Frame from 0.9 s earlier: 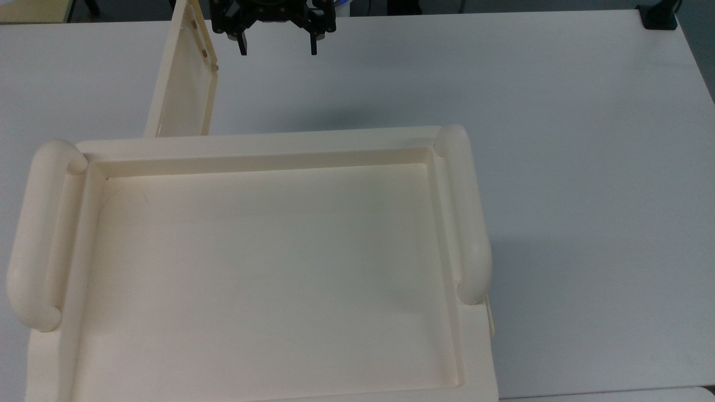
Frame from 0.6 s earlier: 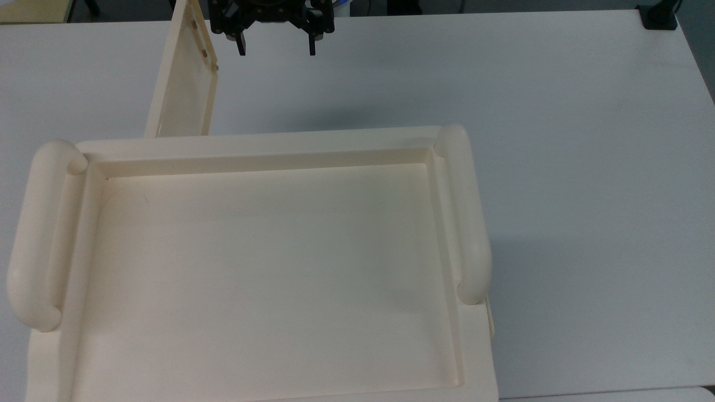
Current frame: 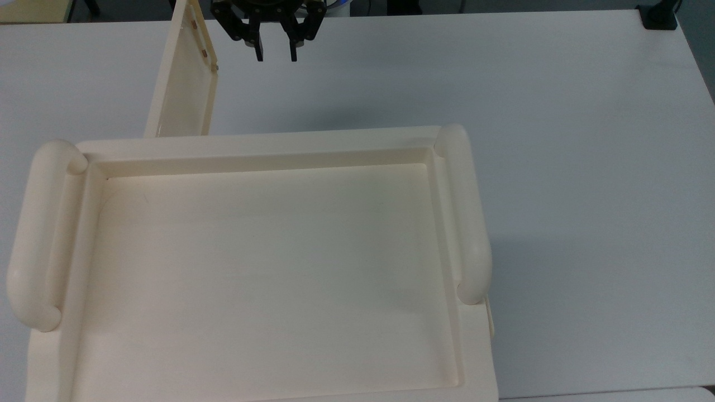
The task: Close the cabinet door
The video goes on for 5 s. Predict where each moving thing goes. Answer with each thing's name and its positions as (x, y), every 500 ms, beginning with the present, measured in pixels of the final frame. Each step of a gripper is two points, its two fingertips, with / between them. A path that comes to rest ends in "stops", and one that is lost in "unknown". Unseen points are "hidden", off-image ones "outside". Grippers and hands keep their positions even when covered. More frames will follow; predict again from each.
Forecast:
cream cabinet door: (183, 100) (183, 100) (183, 100) (183, 100) (185, 101) (251, 124) hidden hidden hidden hidden hidden
gripper: (261, 56)/(296, 55) (284, 35)/(284, 35) outside outside (148, 34)/(148, 34) (224, 62)/(224, 62) (275, 154)/(276, 154) (269, 170)/(270, 170) (270, 107)/(271, 107) (276, 45)/(278, 46) (248, 40)/(291, 41)

